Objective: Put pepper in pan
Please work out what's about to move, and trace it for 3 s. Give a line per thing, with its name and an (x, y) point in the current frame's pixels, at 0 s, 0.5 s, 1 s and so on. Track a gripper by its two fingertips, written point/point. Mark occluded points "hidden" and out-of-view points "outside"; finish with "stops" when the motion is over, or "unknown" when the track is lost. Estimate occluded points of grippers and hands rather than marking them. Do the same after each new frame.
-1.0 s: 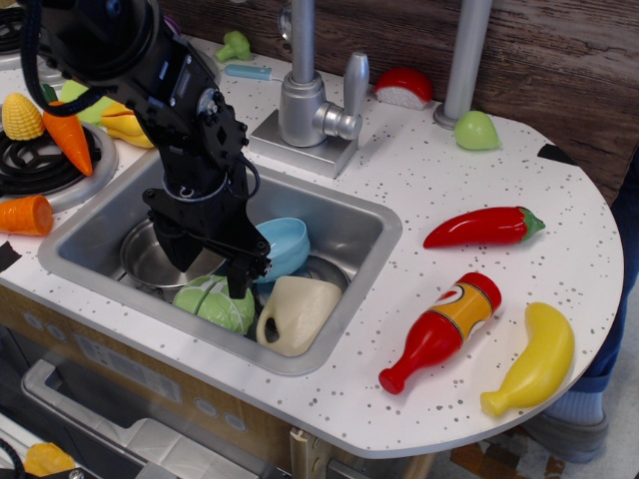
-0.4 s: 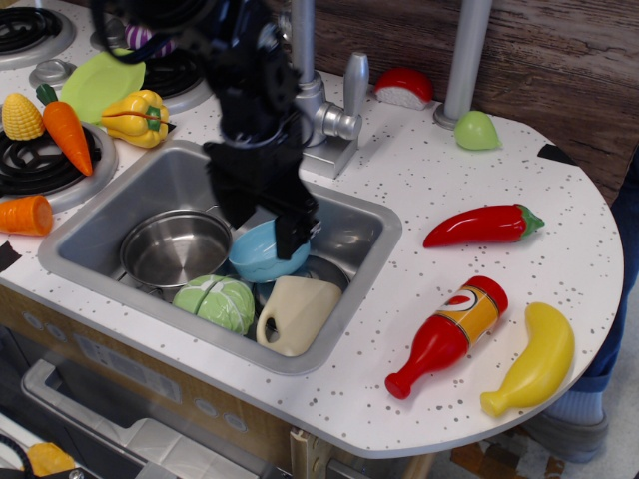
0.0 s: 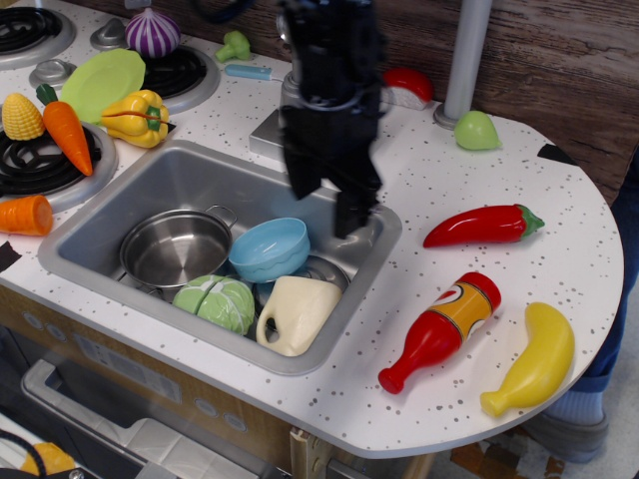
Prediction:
red chili pepper: (484, 227) (484, 227) (484, 227) (461, 207) (362, 133) (250, 172) (181, 249)
black robot gripper: (302, 196)/(342, 236) (410, 206)/(451, 250) (451, 222)/(493, 264) (441, 208)/(473, 238) (342, 138)/(369, 166) (227, 143)/(252, 172) (147, 165)/(173, 196)

